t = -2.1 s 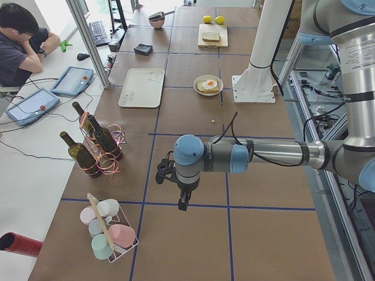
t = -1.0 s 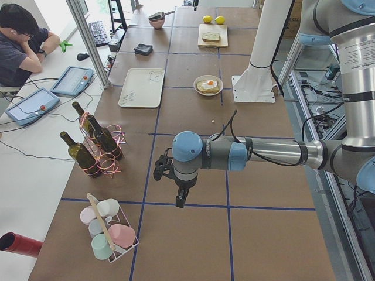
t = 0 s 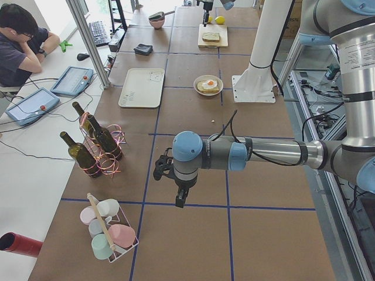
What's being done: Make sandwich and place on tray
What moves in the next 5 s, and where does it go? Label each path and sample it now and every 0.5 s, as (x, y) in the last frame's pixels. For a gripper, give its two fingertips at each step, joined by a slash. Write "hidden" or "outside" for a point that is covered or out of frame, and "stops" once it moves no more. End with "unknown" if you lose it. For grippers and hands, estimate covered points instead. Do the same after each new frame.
plain bread slice: (211, 36) (211, 36) (211, 36) (211, 37) (211, 37) (212, 38) (209, 44) (204, 52) (203, 61) (206, 71) (208, 81)
robot's right gripper: (206, 30)/(205, 27) (208, 34)/(207, 32) (209, 36)/(208, 34) (208, 37)/(207, 35) (208, 37)/(208, 36) (208, 36)/(208, 36) (206, 37)/(205, 37) (198, 47)/(198, 47) (202, 64)/(201, 64) (204, 76)/(204, 76) (204, 78)/(204, 78)

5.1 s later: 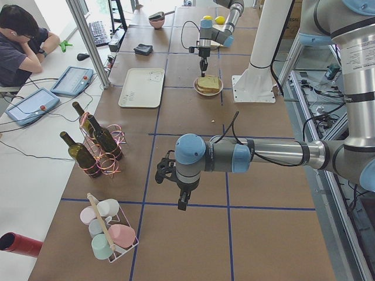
robot's left gripper: (184, 206)/(190, 185) (183, 206)/(189, 185) (182, 204)/(188, 183) (171, 198)/(180, 179) (146, 172)/(162, 158) (153, 144)/(168, 130) (170, 115)/(181, 102) (185, 100)/(191, 86) (198, 97)/(199, 85) (205, 98)/(205, 89) (207, 98)/(208, 92)
robot's right gripper: (204, 78)/(204, 78) (203, 78)/(202, 77) (197, 69)/(196, 66) (186, 54)/(185, 49) (183, 33)/(181, 28) (194, 15)/(191, 11) (201, 8)/(199, 4) stops

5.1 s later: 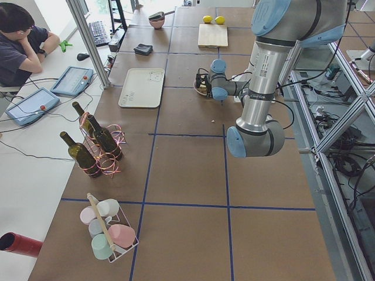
plain bread slice: (207, 82) (207, 82) (207, 81) (201, 78) (187, 75) (170, 76) (159, 78) (147, 80) (142, 80) stops
round cream plate: (208, 85) (208, 85) (208, 85) (202, 81) (188, 78) (171, 79) (160, 82) (148, 84) (144, 84) stops
bread slice with fried egg: (208, 86) (208, 86) (208, 86) (202, 82) (187, 79) (171, 80) (159, 82) (148, 85) (143, 85) stops
robot's left gripper: (208, 98)/(208, 92) (209, 97)/(209, 94) (209, 96)/(209, 95) (204, 92)/(204, 91) (178, 88)/(178, 88) (148, 89)/(148, 88) (139, 90)/(139, 90) (142, 91)/(142, 90) (134, 96)/(139, 86) (142, 100)/(150, 89) (147, 133)/(156, 119)

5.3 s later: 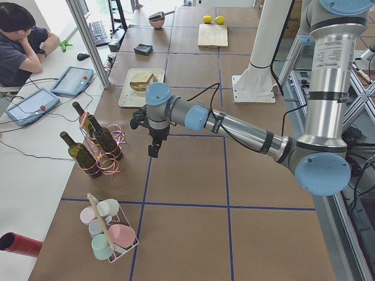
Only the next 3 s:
robot's left gripper: (162, 168)/(170, 151) (186, 206)/(193, 185) (194, 212)/(199, 191) (192, 210)/(199, 189) (193, 211)/(199, 190) stops

